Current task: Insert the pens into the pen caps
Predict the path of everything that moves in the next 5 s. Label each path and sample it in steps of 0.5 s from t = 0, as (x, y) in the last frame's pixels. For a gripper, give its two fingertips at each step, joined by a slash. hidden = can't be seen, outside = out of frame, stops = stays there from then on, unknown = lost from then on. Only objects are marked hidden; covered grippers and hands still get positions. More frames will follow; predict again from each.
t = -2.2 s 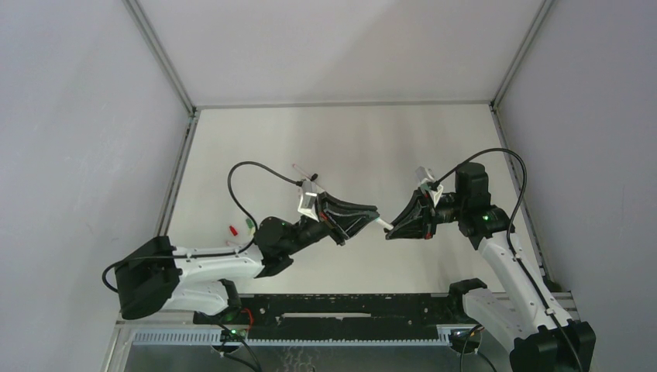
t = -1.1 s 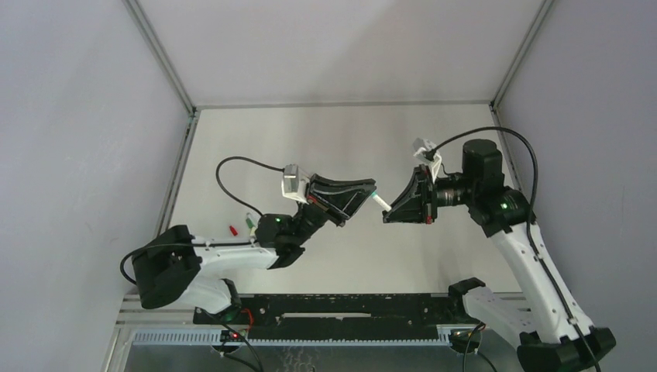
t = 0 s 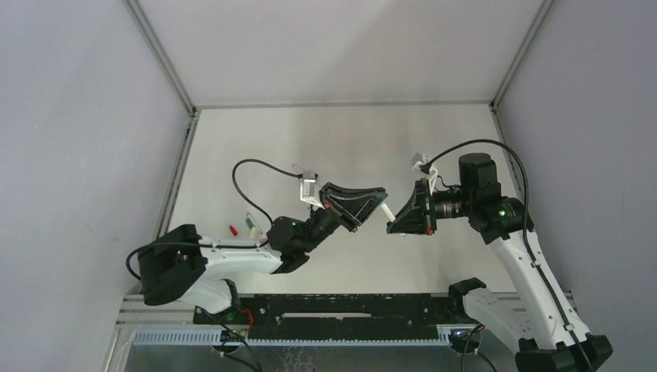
white pen with teal end: (391, 217) (393, 223) (392, 230) (393, 220) (399, 212) (390, 210) (383, 209) (383, 208) (398, 174) (401, 159) (400, 162)
teal pen cap: (380, 200) (379, 209) (377, 218) (378, 207) hidden hidden (364, 202) (365, 201) (387, 165) (393, 150) (394, 149)
robot's left gripper: (386, 198)/(387, 199) (382, 211)/(382, 212) (383, 216)/(383, 217) (384, 208)/(385, 209) (397, 193)/(398, 193) (373, 210)/(374, 210) (359, 243)/(368, 255) (323, 229)/(342, 247) (302, 214)/(325, 222) (301, 213)/(321, 220) (304, 211)/(321, 218)
robot's right gripper: (388, 225)/(388, 224) (391, 232)/(391, 230) (390, 236)/(390, 234) (391, 227)/(391, 226) (392, 217)/(393, 216) (389, 218)/(389, 217) (385, 215)/(385, 214) (385, 216)/(385, 215) (403, 178)/(404, 178) (400, 159)/(404, 158) (397, 165)/(409, 163)

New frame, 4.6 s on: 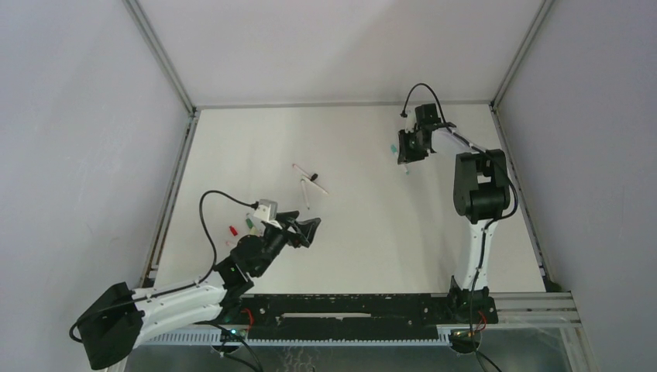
black pen cap: (314, 177) (314, 177) (314, 177) hidden hidden (314, 177) (314, 177) (316, 176) (324, 172) (340, 196) (351, 215)
robot's left gripper: (299, 212)/(318, 218) (305, 211)/(323, 217) (298, 208)/(319, 213) (295, 192)/(320, 198) (300, 175)/(322, 179) (310, 166)/(322, 169) (313, 170)/(322, 173) (313, 177)/(318, 178) (316, 173)/(318, 174) (340, 195)/(341, 196) (347, 230)/(348, 231)
robot's right gripper: (399, 161)/(405, 160) (399, 161)/(411, 157) (390, 200)/(395, 187) (384, 206)/(389, 192) (382, 206)/(388, 193) (383, 206)/(389, 194) (383, 207)/(389, 195) (384, 208)/(389, 196) (384, 208)/(390, 196) (384, 218)/(386, 203) (381, 217)/(383, 204)

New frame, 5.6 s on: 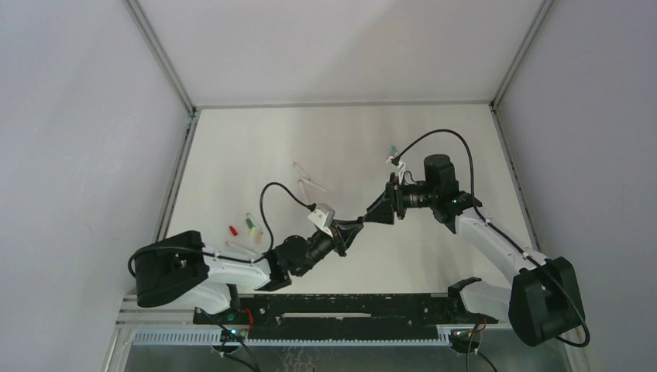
black pen cap: (360, 220) (362, 220) (363, 220) (363, 219) (363, 219) (364, 219) (365, 219) (366, 218) (366, 218) (370, 214) (376, 209)
robot's right gripper: (364, 219)/(367, 211) (362, 219)/(364, 215) (361, 218)/(362, 217) (364, 214)/(365, 212) (364, 214)/(365, 212) (364, 214)/(365, 212) (365, 214)/(366, 210) (365, 212)/(367, 208) (363, 216)/(366, 212) (364, 215)/(365, 214) (375, 207)/(376, 205)

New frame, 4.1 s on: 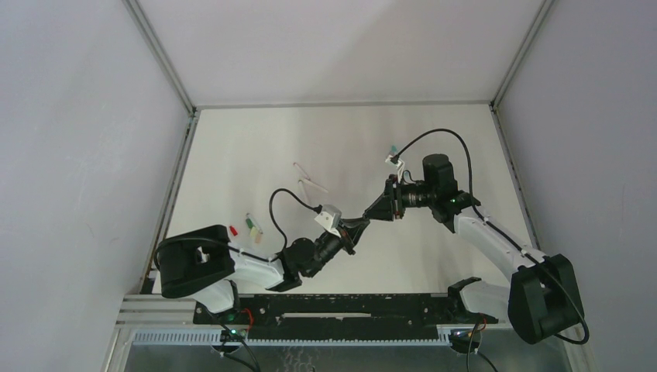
black pen cap: (366, 218) (372, 213) (377, 209) stops
robot's left gripper: (366, 220)/(366, 220) (363, 217)/(371, 223) (340, 224)/(353, 233) (276, 211)/(290, 209) (252, 219)/(264, 214) (250, 216)/(259, 211) (249, 218)/(257, 214) (251, 219)/(257, 216) (252, 220)/(257, 217) stops
robot's right gripper: (364, 216)/(366, 213) (365, 215)/(366, 214) (377, 206)/(378, 204) stops

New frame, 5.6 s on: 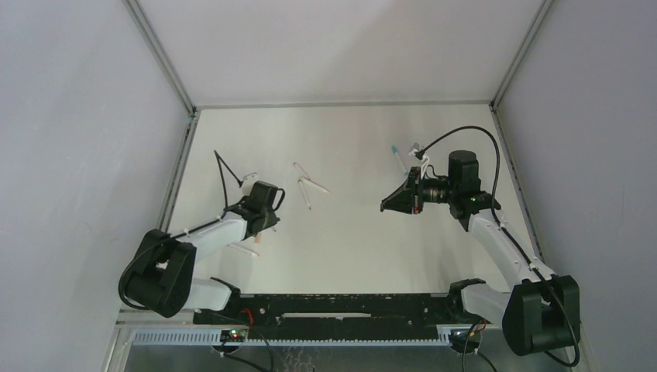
black pen cap: (382, 208) (383, 208) (383, 208) (380, 212) (384, 219) stops
white pen with black tip: (270, 220) (274, 218) (281, 227) (304, 232) (321, 240) (333, 242) (344, 245) (355, 249) (363, 253) (369, 256) (372, 239)
robot's left gripper: (267, 220)/(271, 218) (274, 216)/(274, 216) (281, 225)/(281, 225) (305, 230)/(305, 230) (323, 239)/(323, 239) (334, 239)/(334, 239) (343, 244)/(343, 244) (360, 248)/(360, 248) (371, 253)/(371, 253) (372, 256)/(372, 256) (352, 233)/(360, 244)
robot's right gripper: (382, 204)/(383, 202) (383, 204)/(384, 202) (383, 204)/(384, 202) (376, 211)/(378, 209) (381, 219)/(383, 217) (386, 222)/(389, 218) (386, 211)/(392, 204) (387, 261)/(378, 241) (380, 262)/(372, 246) (374, 256)/(374, 256) (375, 247)/(375, 247)

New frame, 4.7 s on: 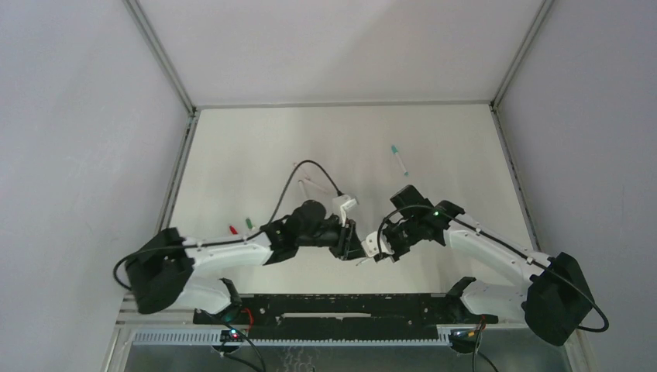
white pen with black tip: (369, 257) (375, 222) (377, 206) (377, 206) (375, 205) (369, 205) (372, 210) (376, 208) (379, 201) stops
robot's left gripper: (364, 249)/(369, 254) (346, 222)/(354, 238) (361, 205)/(375, 219) (366, 197)/(374, 202) (374, 195)/(374, 195) (367, 194)/(367, 194) (378, 202)/(378, 202) (378, 200)/(380, 202) (382, 196)/(385, 199) stops
robot's right gripper: (375, 255)/(375, 255) (378, 228)/(378, 228) (378, 211)/(378, 211) (377, 209)/(377, 209) (377, 211)/(377, 211) (378, 225)/(378, 213) (375, 226)/(376, 215) (375, 222)/(375, 222) (377, 212)/(377, 212) stops

